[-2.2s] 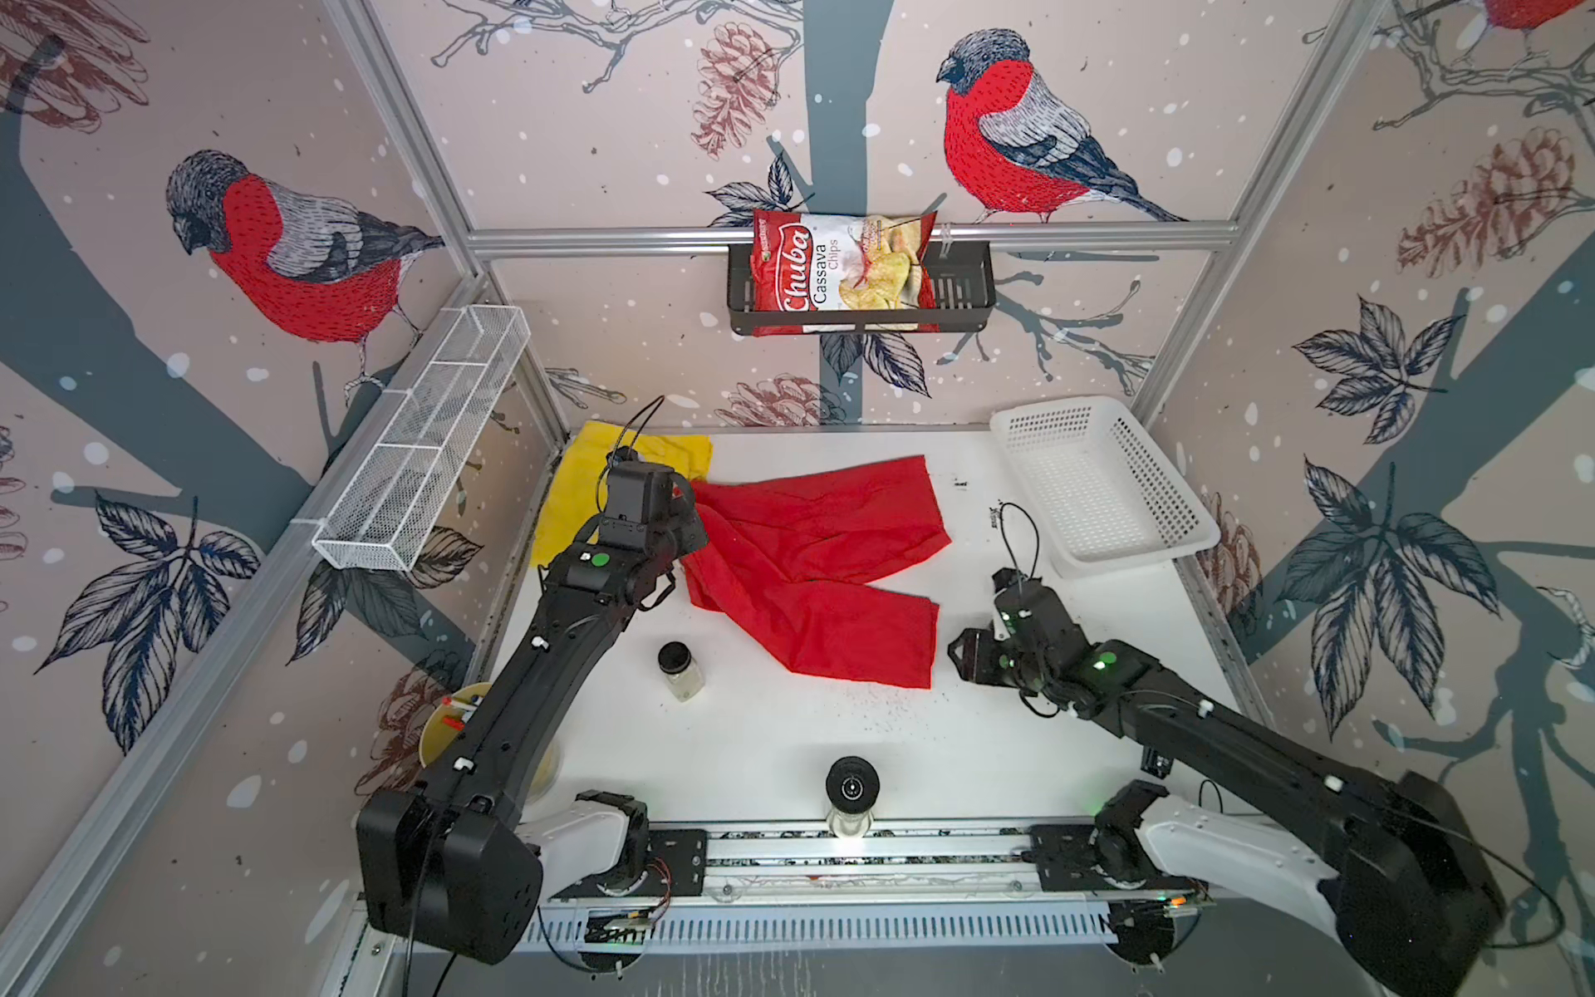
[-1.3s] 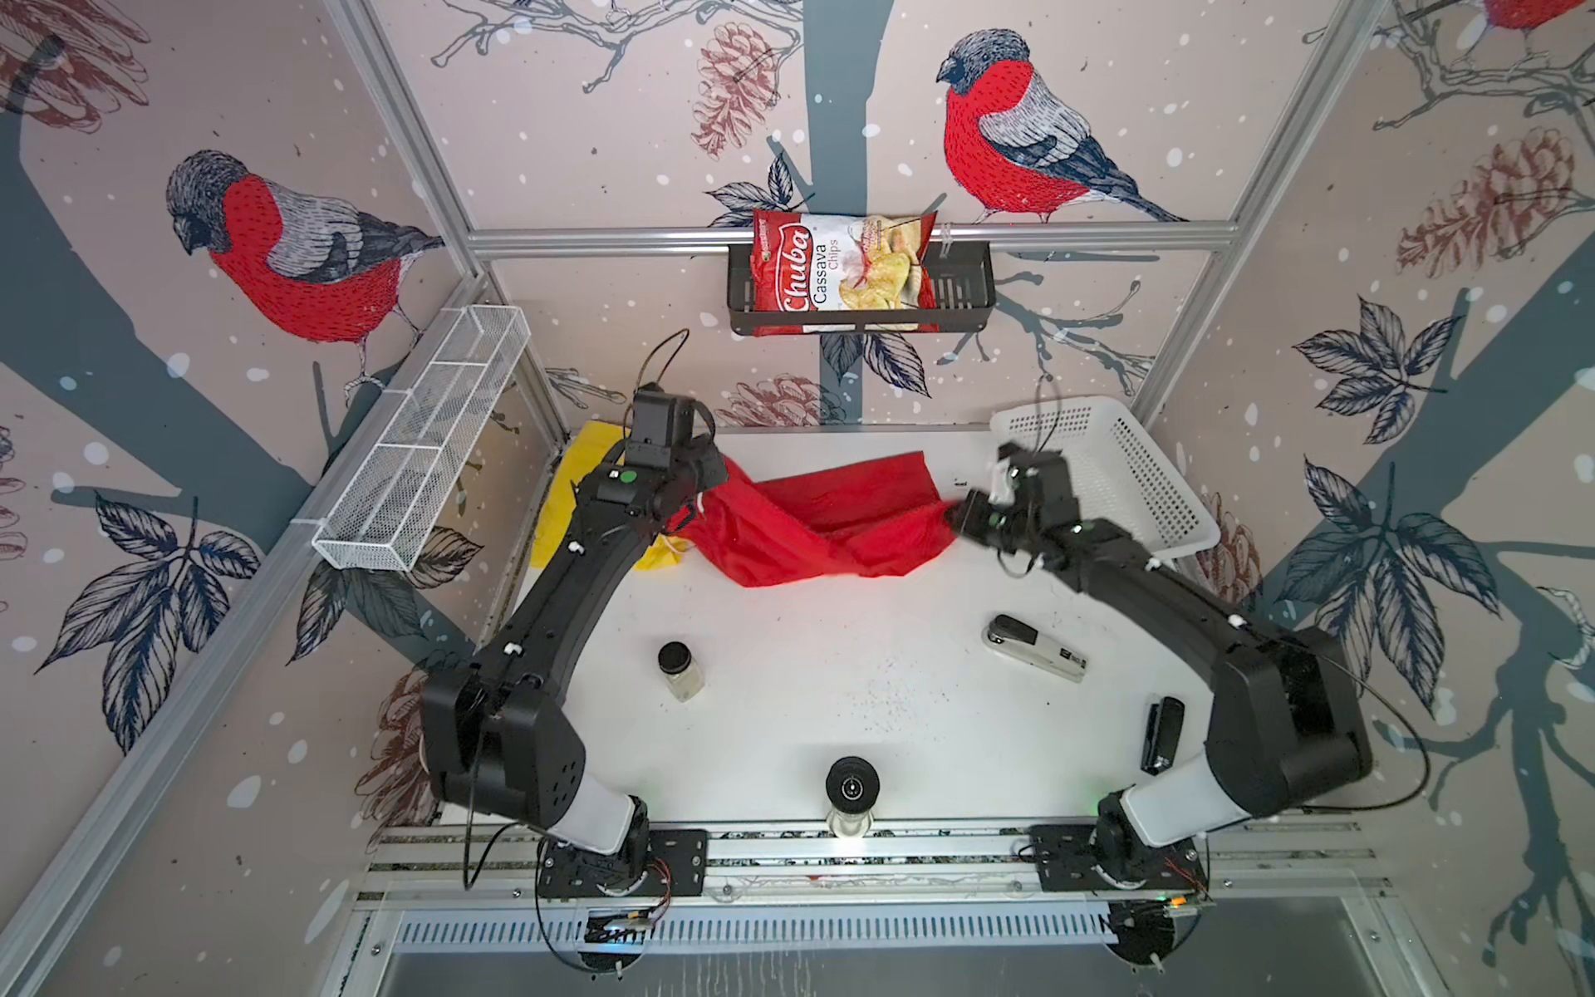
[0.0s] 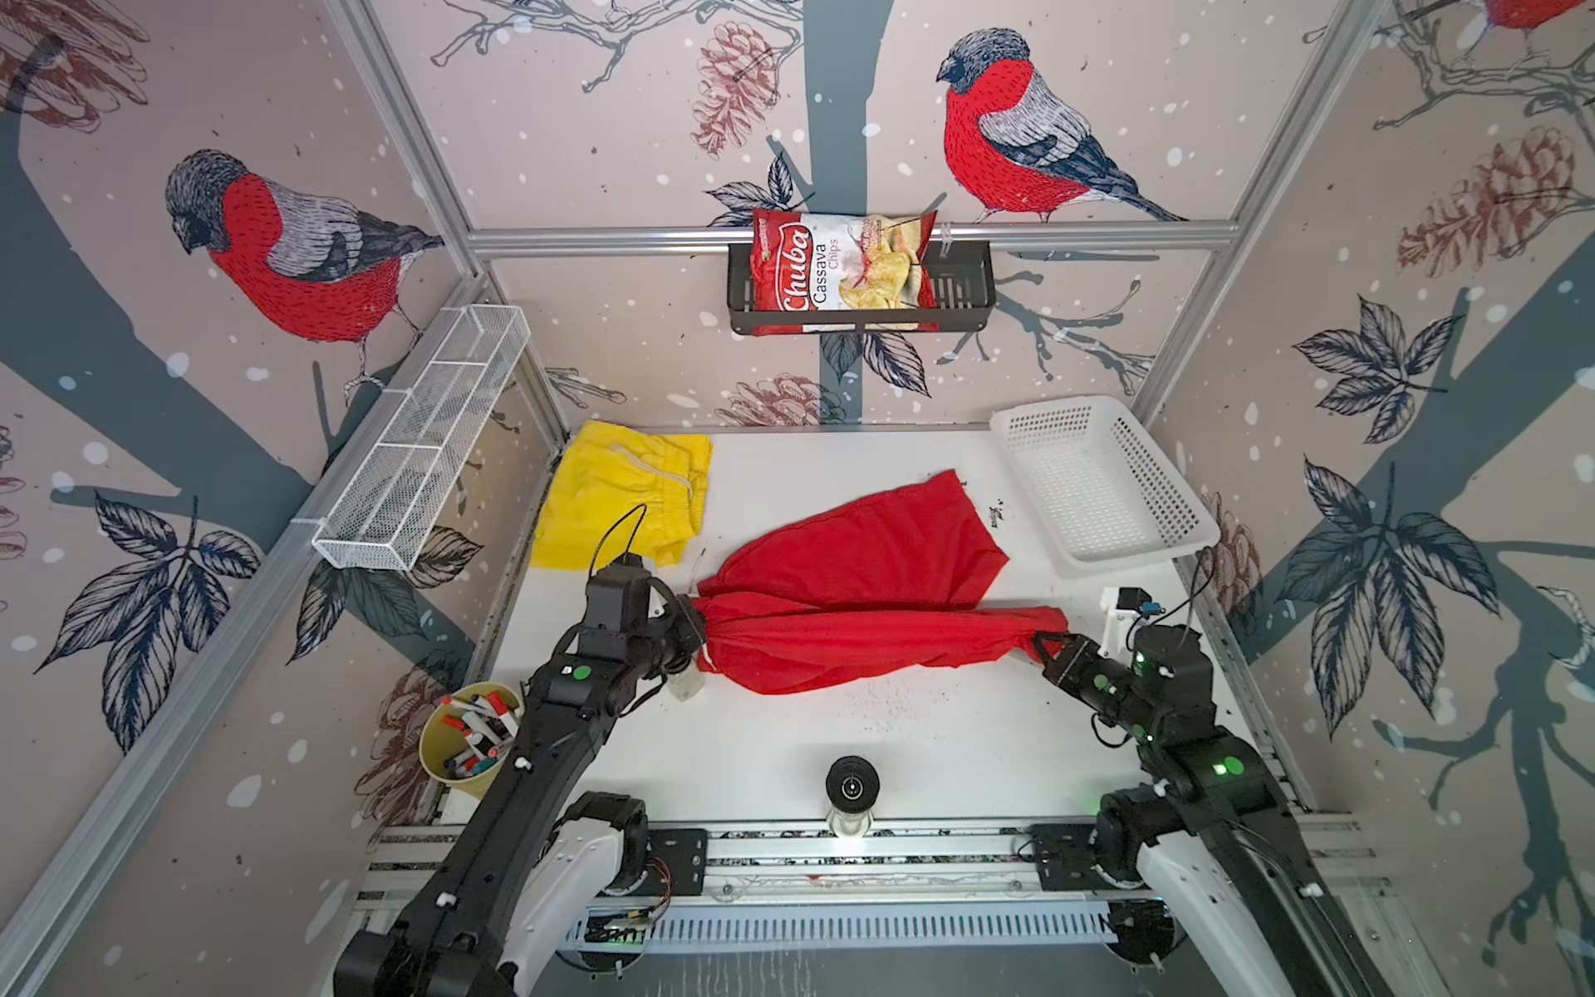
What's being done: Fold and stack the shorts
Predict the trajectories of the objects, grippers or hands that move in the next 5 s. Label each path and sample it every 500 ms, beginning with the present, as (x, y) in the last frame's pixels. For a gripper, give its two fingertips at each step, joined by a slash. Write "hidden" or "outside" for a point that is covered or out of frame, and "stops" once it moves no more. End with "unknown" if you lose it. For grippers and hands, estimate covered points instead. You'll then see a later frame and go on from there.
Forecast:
red shorts: (862, 593) (864, 597) (855, 510) (862, 536) (862, 581) stops
small jar with black lid: (680, 668) (676, 670) (669, 659) (668, 656) (628, 668) (613, 672) hidden hidden hidden hidden hidden
robot's left gripper: (697, 618)/(700, 616) (694, 638)/(697, 636) (708, 480)/(711, 478) (698, 559)/(701, 558) (682, 641)/(708, 624) (684, 567)/(712, 548) (728, 530)/(753, 515) (738, 523)/(762, 509) (737, 521)/(758, 510) (735, 515)/(755, 503) (736, 510)/(766, 495)
robot's right gripper: (1037, 636)/(1038, 637) (1013, 678)/(1014, 679) (1014, 482)/(1015, 483) (1008, 600)/(1009, 601) (1008, 669)/(1032, 681) (1019, 538)/(1048, 551) (979, 510)/(1008, 520) (961, 531)/(993, 539) (996, 526)/(998, 526) (1020, 574)/(1035, 577) (982, 479)/(1007, 485)

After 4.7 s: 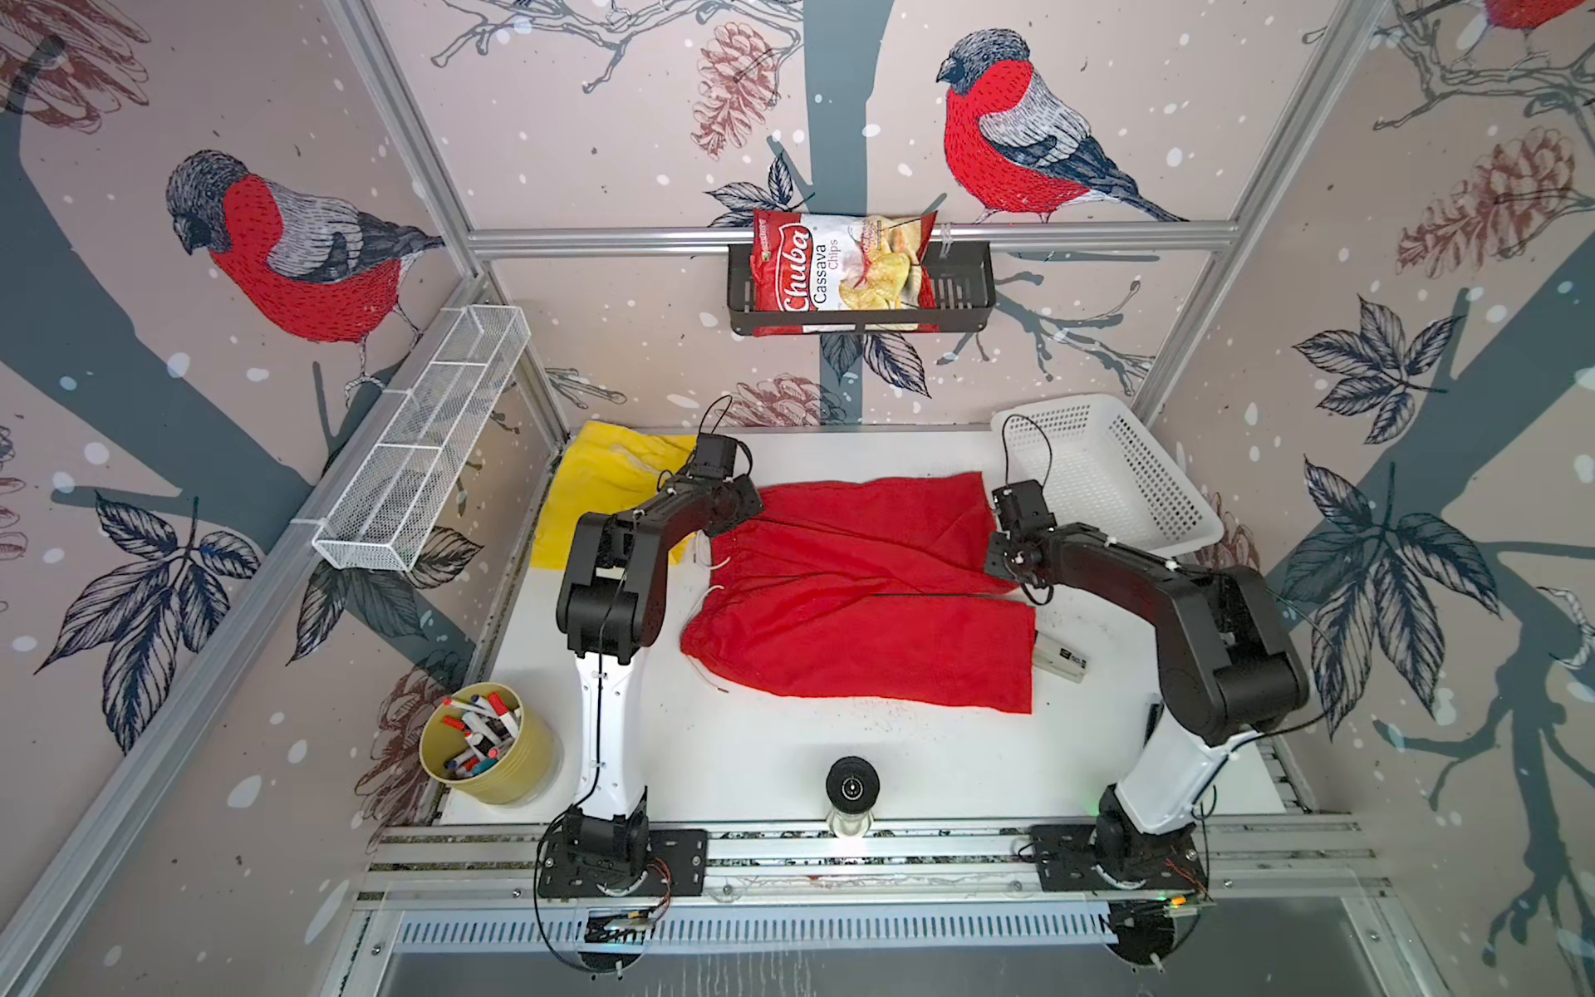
red shorts: (862, 593) (862, 593) (862, 593) (862, 592) (862, 587) (861, 578) (858, 570) (857, 568) (859, 564) (861, 563) (877, 545)
robot's left gripper: (735, 514)/(758, 501) (737, 501)/(766, 485) (738, 513)/(767, 499) (739, 514)/(767, 500) (740, 512)/(767, 499) (742, 493)/(764, 482) (734, 462)/(767, 445) (706, 527)/(741, 509) (692, 636)/(730, 617) (699, 641)/(736, 621) (721, 619)/(723, 618)
robot's right gripper: (1002, 558)/(1020, 562) (967, 477)/(994, 482) (961, 475)/(989, 482) (974, 458)/(976, 458) (961, 484)/(966, 485) (971, 418)/(972, 418) (963, 414)/(987, 418) (976, 510)/(1009, 516) (982, 683)/(1024, 697) (983, 681)/(989, 683) (1016, 619)/(1017, 619)

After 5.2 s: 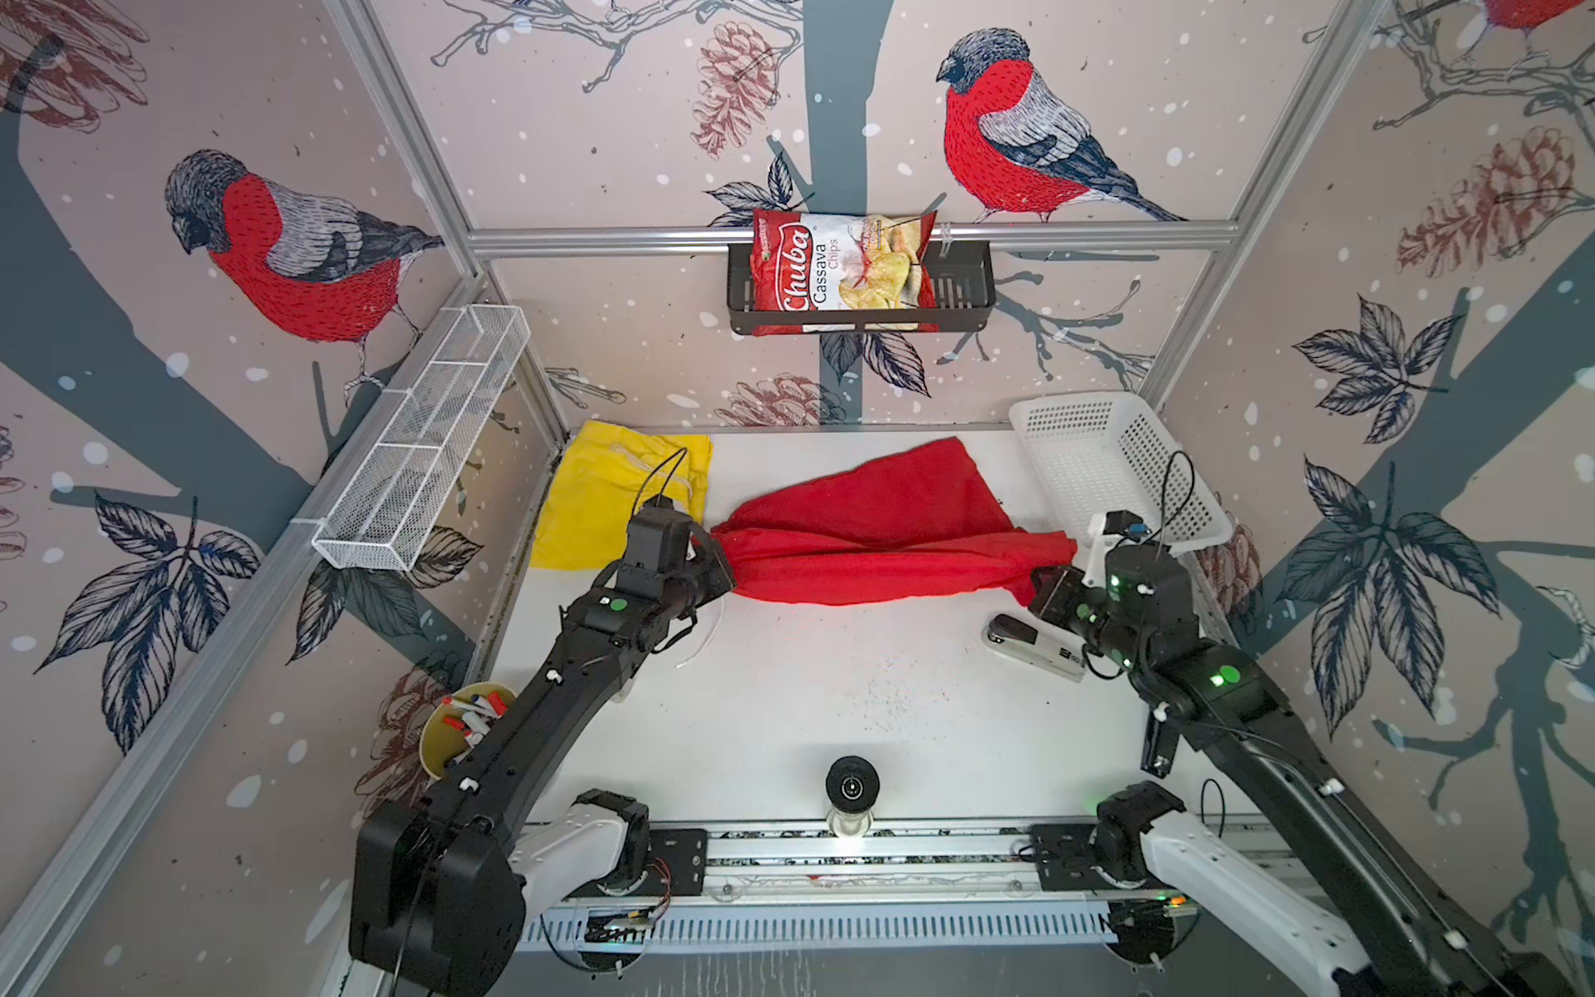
robot's left gripper: (721, 563)/(723, 562) (736, 517)/(738, 516) (730, 533)/(732, 532) (732, 487)/(740, 483) (707, 446)/(741, 426) (731, 510)/(755, 497) (759, 548)/(792, 535) (775, 557)/(804, 548) (792, 585)/(828, 577) (807, 502)/(852, 501) (804, 500)/(846, 506)
robot's right gripper: (1036, 570)/(1037, 571) (1026, 520)/(1028, 522) (1023, 547)/(1025, 548) (992, 462)/(993, 463) (963, 430)/(991, 444) (967, 439)/(992, 446) (941, 481)/(966, 490) (967, 463)/(968, 463) (968, 452)/(987, 461) (956, 450)/(977, 459) (956, 453)/(957, 454)

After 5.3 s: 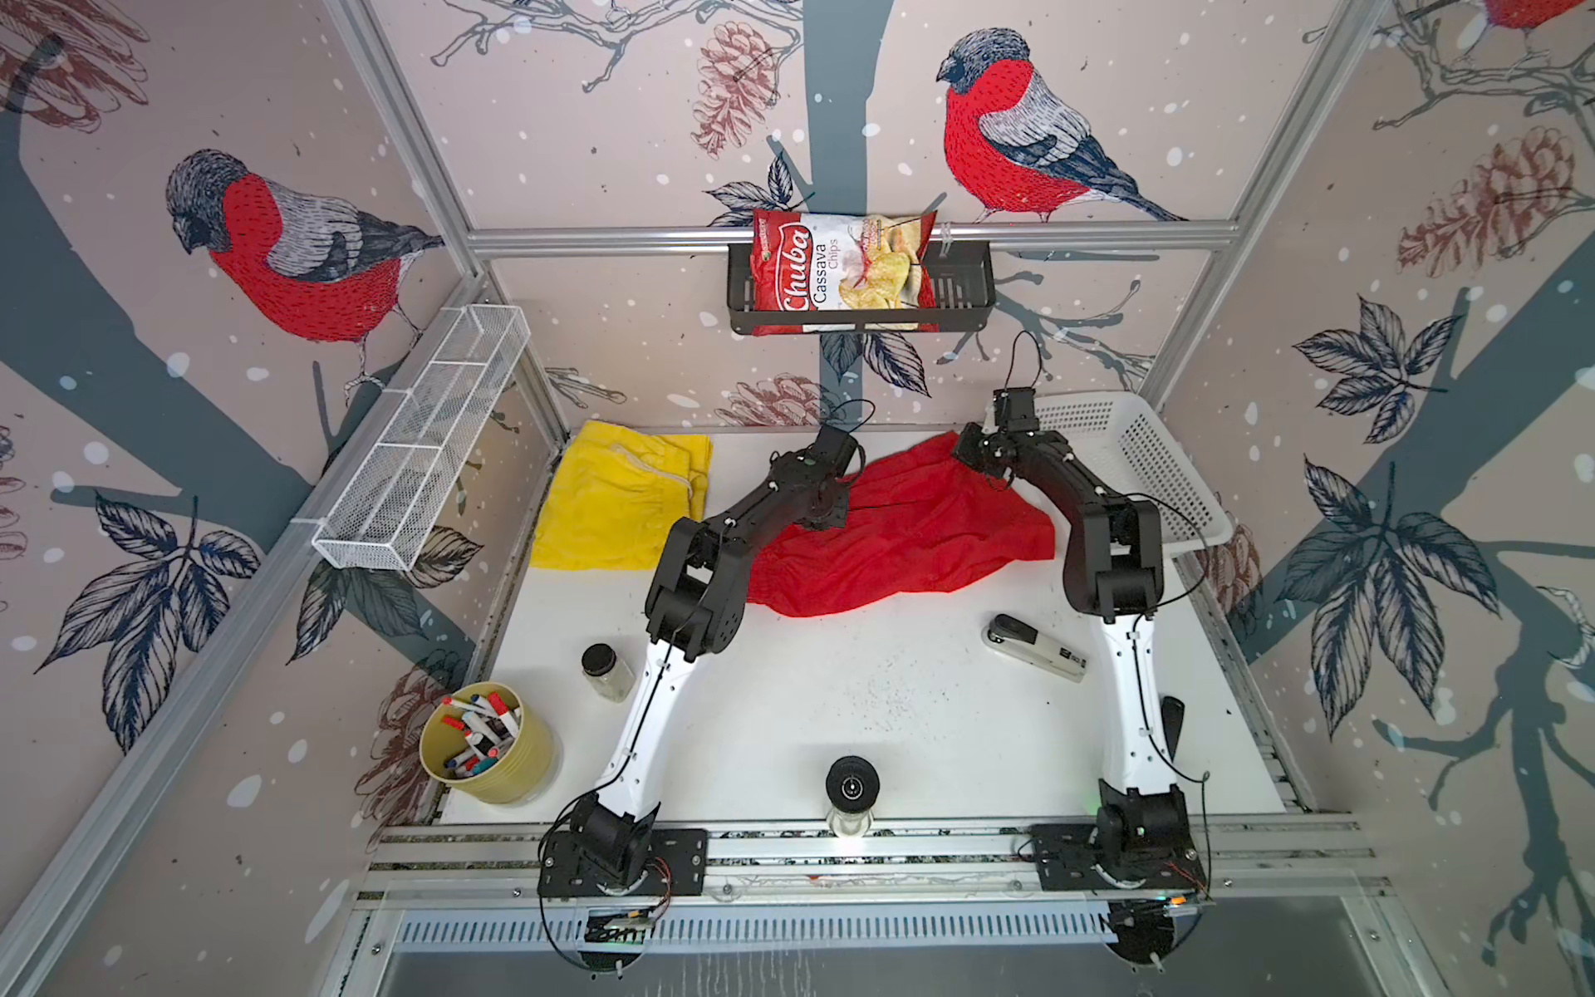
robot's left gripper: (817, 514)/(821, 514) (799, 477)/(802, 477) (780, 489)/(785, 488) (740, 489)/(775, 477) (691, 573)/(718, 560) (684, 588)/(713, 562) (708, 575)/(726, 556) (717, 558)/(726, 550) (714, 567)/(733, 549) (742, 558)/(744, 556) (746, 562)/(748, 561)
robot's right gripper: (955, 451)/(956, 451) (961, 423)/(961, 423) (943, 419)/(959, 427) (930, 415)/(955, 423) (767, 513)/(801, 499) (721, 560)/(757, 543) (735, 555)/(743, 553) (756, 556)/(760, 556) (756, 559)/(760, 558) (756, 554)/(759, 554) (779, 573)/(783, 572)

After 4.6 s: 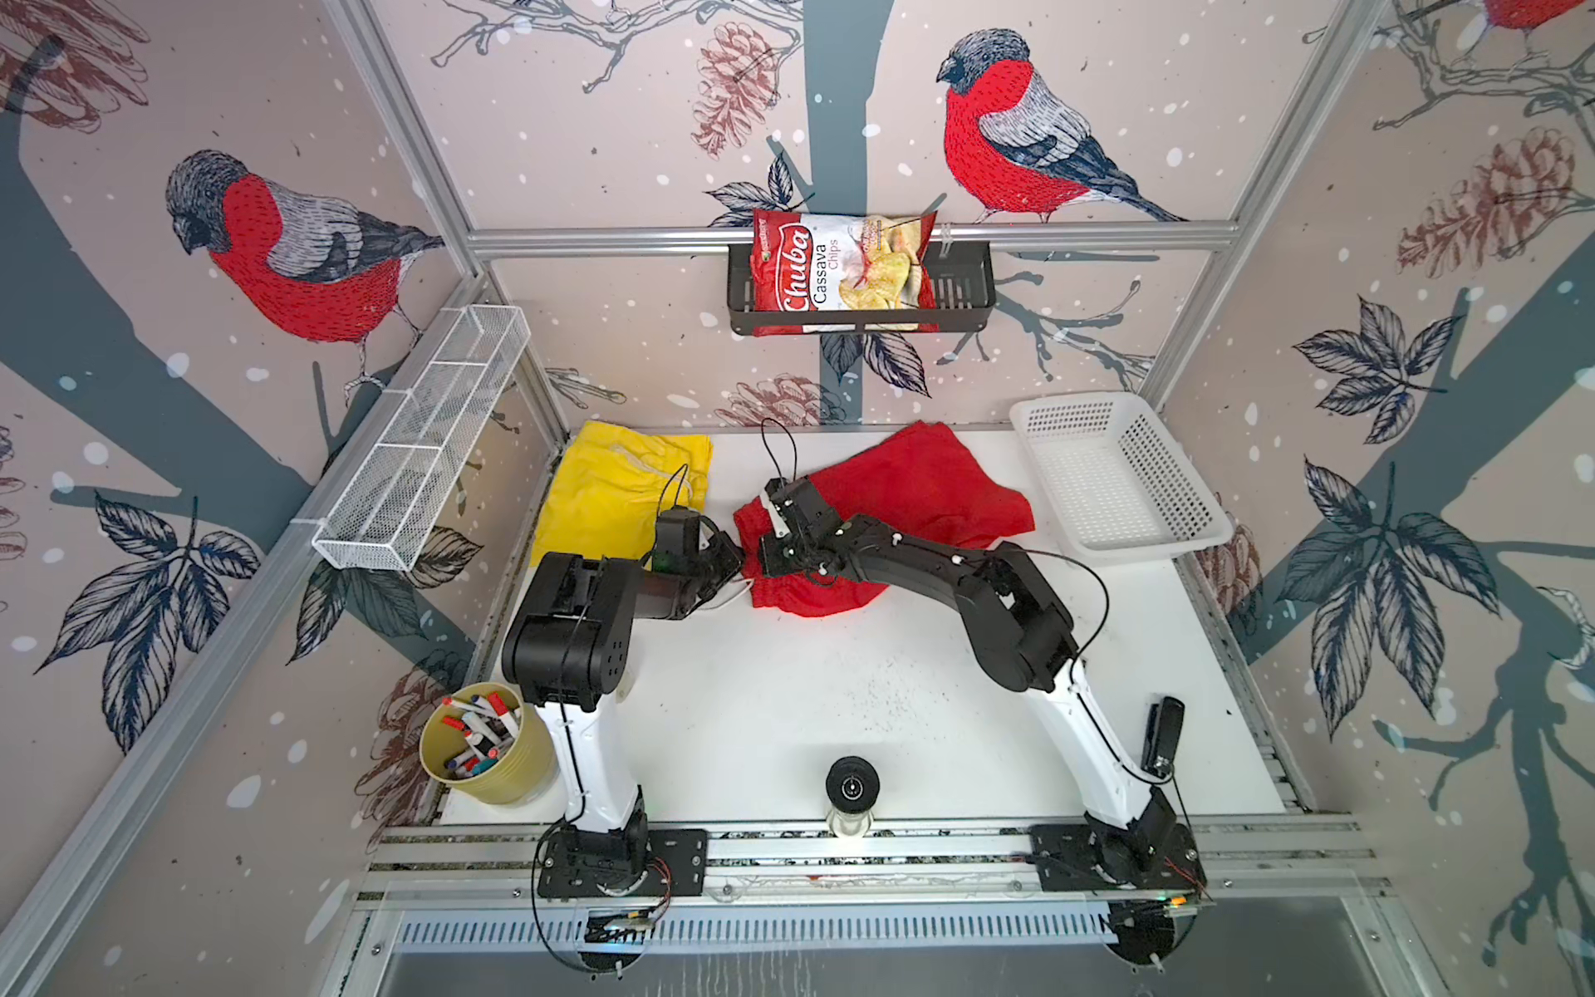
red shorts: (882, 521) (892, 528) (896, 533) (883, 535) (863, 545) (857, 553) stops
robot's left gripper: (740, 557)/(743, 555) (746, 564)/(748, 562) (752, 578)/(754, 576) (719, 577)/(722, 576) (700, 588)/(707, 582) (670, 568)/(694, 549) (743, 560)/(758, 552) (737, 632)/(750, 625) (800, 604)/(816, 600) (796, 665)/(808, 662) (794, 666)/(805, 662)
robot's right gripper: (757, 557)/(761, 556) (778, 575)/(782, 574) (791, 584)/(795, 582) (780, 594)/(783, 593) (733, 620)/(744, 613) (736, 642)/(763, 623) (835, 553)/(838, 553) (939, 550)/(959, 555) (985, 549)/(1011, 560) (983, 524)/(985, 525) (999, 513)/(1000, 513)

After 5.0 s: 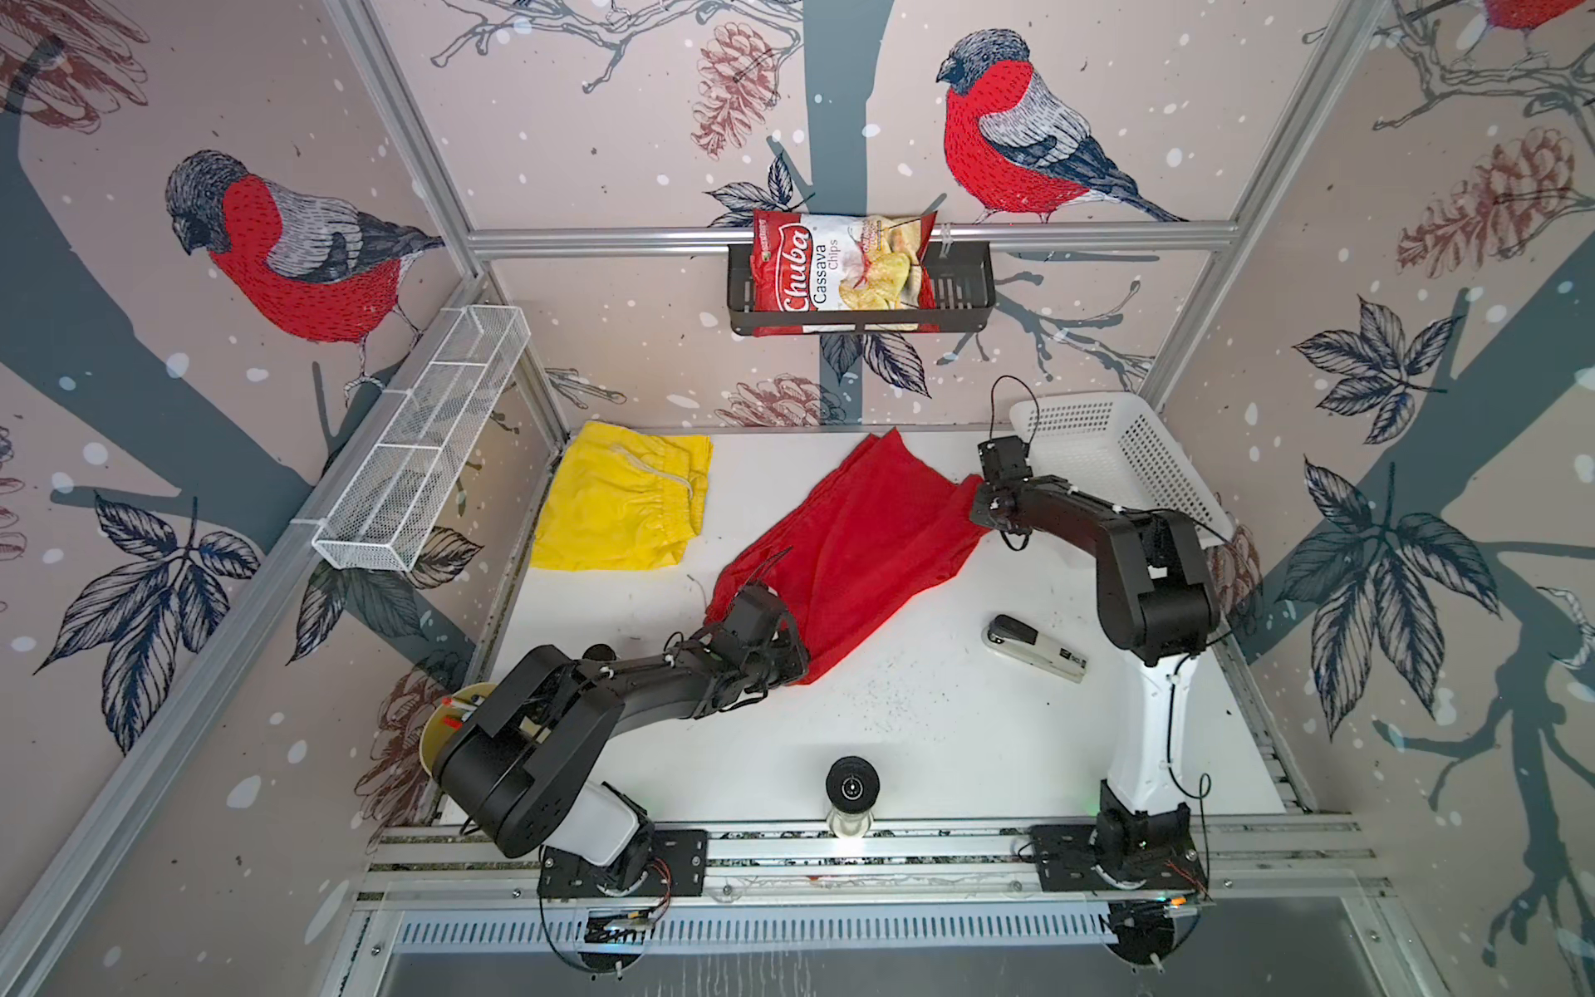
red shorts: (850, 556) (852, 558) (832, 568) (817, 581) (817, 580) (825, 575) (845, 568) (842, 571) (852, 571) (870, 571) (870, 571)
robot's left gripper: (794, 666)/(805, 662) (769, 659)/(780, 655) (706, 650)/(717, 646) (691, 638)/(703, 634) (694, 636)/(706, 632) (701, 625)/(713, 620) (710, 619)/(725, 613) (746, 522)/(778, 512) (787, 527)/(821, 526) (778, 540)/(806, 540) (772, 537)/(807, 536)
robot's right gripper: (999, 513)/(1000, 513) (1007, 524)/(1033, 531) (941, 549)/(957, 551) (958, 579)/(973, 583) (904, 527)/(933, 533) (956, 534)/(957, 535) (943, 519)/(963, 526) (958, 471)/(987, 483) (956, 526)/(961, 528) (980, 506)/(999, 516) (972, 500)/(997, 513)

